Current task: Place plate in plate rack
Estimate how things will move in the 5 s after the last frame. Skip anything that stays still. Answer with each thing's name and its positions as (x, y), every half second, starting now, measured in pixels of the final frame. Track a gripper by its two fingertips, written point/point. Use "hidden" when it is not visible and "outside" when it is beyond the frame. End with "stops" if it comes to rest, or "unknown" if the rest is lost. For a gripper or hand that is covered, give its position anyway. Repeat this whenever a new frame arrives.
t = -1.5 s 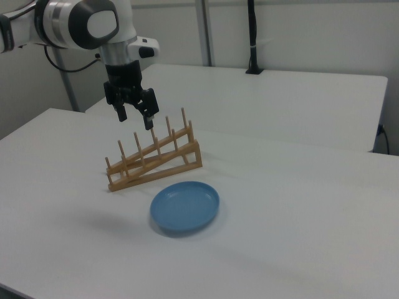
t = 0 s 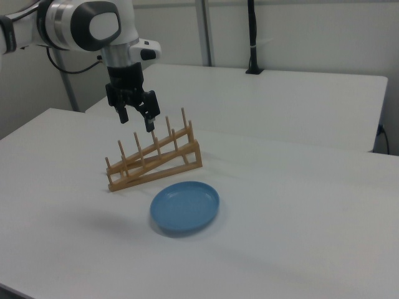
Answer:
blue plate: (185, 207) (185, 207) (185, 207) (185, 207) (185, 207) (185, 207) (185, 207) (185, 207) (185, 204) (186, 202) (186, 189)
black two-finger gripper: (125, 123)/(150, 131) (126, 123)/(151, 132) (127, 124)/(152, 133) (131, 129)/(156, 138) (161, 153)/(187, 164) (191, 178)/(219, 191) (202, 192)/(225, 203) (208, 204)/(225, 211) (211, 206)/(222, 211) (213, 206)/(220, 209) (212, 193)/(216, 195)

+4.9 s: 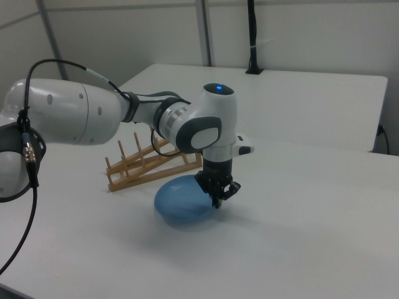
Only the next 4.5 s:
blue plate: (186, 199) (183, 158) (180, 117) (176, 84) (168, 93) (164, 103) (164, 112) (165, 120) (165, 125) (165, 125)
black two-finger gripper: (214, 206)/(218, 208) (207, 155)/(210, 156) (199, 103)/(203, 105) (189, 63)/(194, 64) (172, 75)/(176, 74) (164, 85)/(168, 83) (162, 93)/(169, 88) (161, 101)/(172, 92) (148, 104)/(163, 99) (122, 102)/(140, 110)

